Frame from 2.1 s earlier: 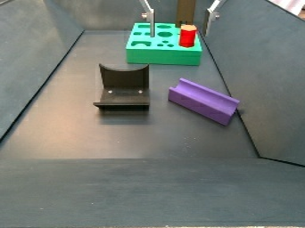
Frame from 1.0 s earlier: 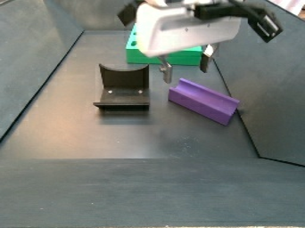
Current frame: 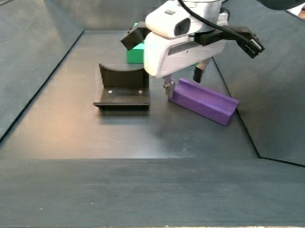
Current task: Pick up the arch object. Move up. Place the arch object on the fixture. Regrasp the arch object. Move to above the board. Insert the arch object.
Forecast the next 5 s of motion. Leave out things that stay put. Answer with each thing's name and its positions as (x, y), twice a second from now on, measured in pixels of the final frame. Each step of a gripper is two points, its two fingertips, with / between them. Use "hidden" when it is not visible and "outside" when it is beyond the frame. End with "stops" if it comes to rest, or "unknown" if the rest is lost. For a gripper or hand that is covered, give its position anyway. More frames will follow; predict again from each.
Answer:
purple arch block: (203, 101) (203, 101) (203, 103) (204, 99) (205, 95) (208, 85) (213, 67) (219, 41) (208, 26) (176, 23) (150, 26)
gripper: (171, 94)/(194, 82) (171, 100)/(192, 87) (177, 98)/(186, 92) (177, 97)/(187, 91) (178, 95)/(187, 89) (180, 79)/(190, 74) (182, 61)/(193, 56) (186, 36)/(198, 31) (171, 18)/(188, 17) (150, 9)/(171, 10) (130, 8)/(151, 10)

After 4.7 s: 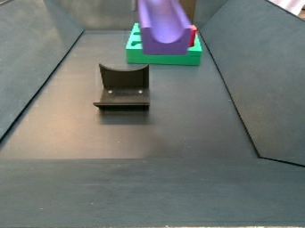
purple arch block: (163, 23) (141, 28) (128, 32) (127, 33) (128, 35) (128, 55) (125, 71) stops
gripper: (142, 9)/(163, 10) (126, 11)/(146, 12) (115, 17)/(133, 17) (116, 14)/(134, 14) (117, 13)/(134, 12) (119, 34)/(134, 34) (119, 53)/(134, 53) (107, 40)/(141, 41) (103, 11)/(141, 12) outside outside

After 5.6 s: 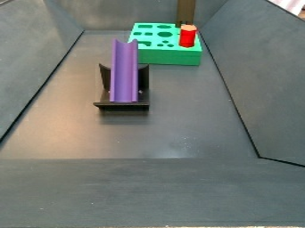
purple arch block: (124, 71) (124, 71) (124, 71) (124, 71) (124, 71) (124, 71) (122, 66) (120, 59) (117, 40) (115, 17) (132, 3)
gripper: outside outside outside outside outside (103, 23)/(141, 20) (106, 50)/(141, 47) (115, 54)/(131, 53) (110, 28)/(126, 27) outside outside

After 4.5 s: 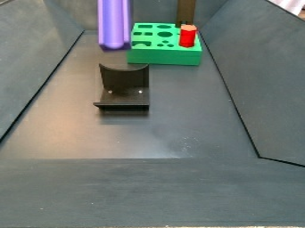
purple arch block: (115, 17) (132, 3) hidden hidden hidden (154, 1) (149, 3) (141, 9) (139, 16) (140, 19) (140, 21)
gripper: outside outside outside outside outside outside outside outside outside (131, 3)/(144, 2) (131, 2)/(144, 2)

